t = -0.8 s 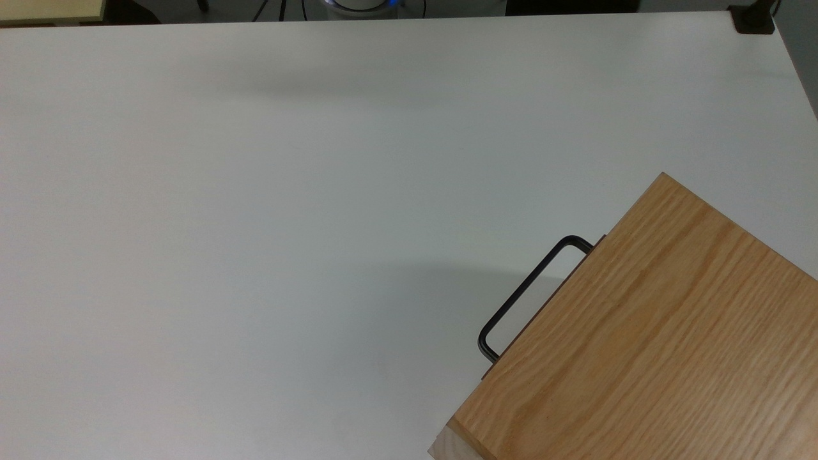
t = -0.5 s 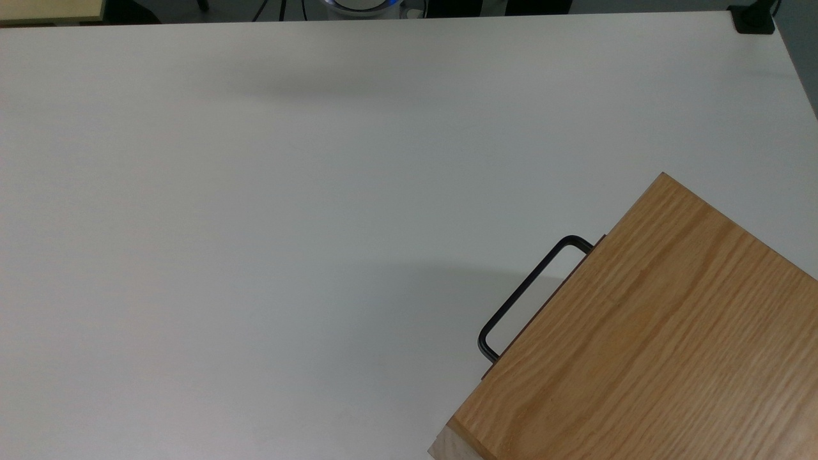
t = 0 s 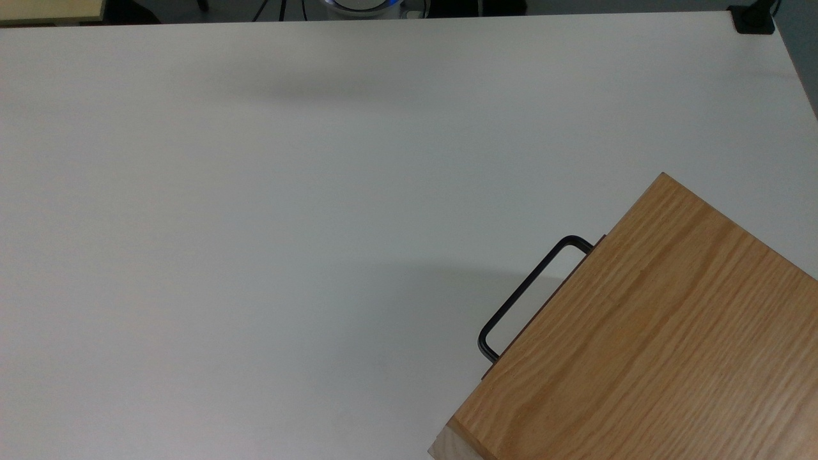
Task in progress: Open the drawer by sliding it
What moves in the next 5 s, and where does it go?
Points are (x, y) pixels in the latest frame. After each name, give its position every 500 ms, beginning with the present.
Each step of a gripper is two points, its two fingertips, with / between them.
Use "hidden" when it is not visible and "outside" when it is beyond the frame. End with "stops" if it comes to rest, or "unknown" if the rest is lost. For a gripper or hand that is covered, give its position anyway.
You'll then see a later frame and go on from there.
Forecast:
wooden drawer with black handle: (652, 395) (652, 395) (652, 395) (652, 395) (652, 395) (652, 395) (652, 395) (651, 394) (638, 387) (566, 328) (511, 280)
gripper: outside outside (283, 30)/(338, 34) (360, 112)/(412, 122) (404, 189)/(454, 205) (446, 258)/(499, 273) (496, 270)/(554, 283) (532, 295)/(546, 298) (532, 295)/(536, 296) (456, 231)/(460, 232) (409, 190)/(413, 192)

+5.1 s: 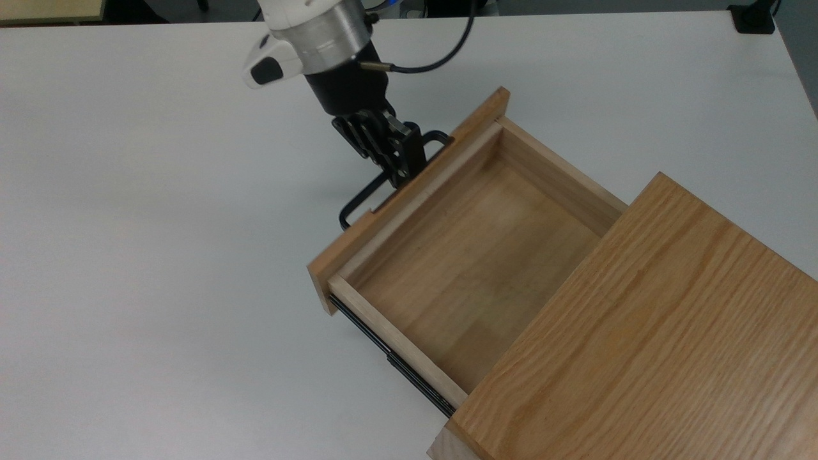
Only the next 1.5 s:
wooden drawer with black handle: (504, 273) (487, 263) (481, 259) (481, 259)
gripper: (404, 184)/(407, 185) (377, 152)/(396, 158) (316, 100)/(371, 110) (225, 29)/(291, 41)

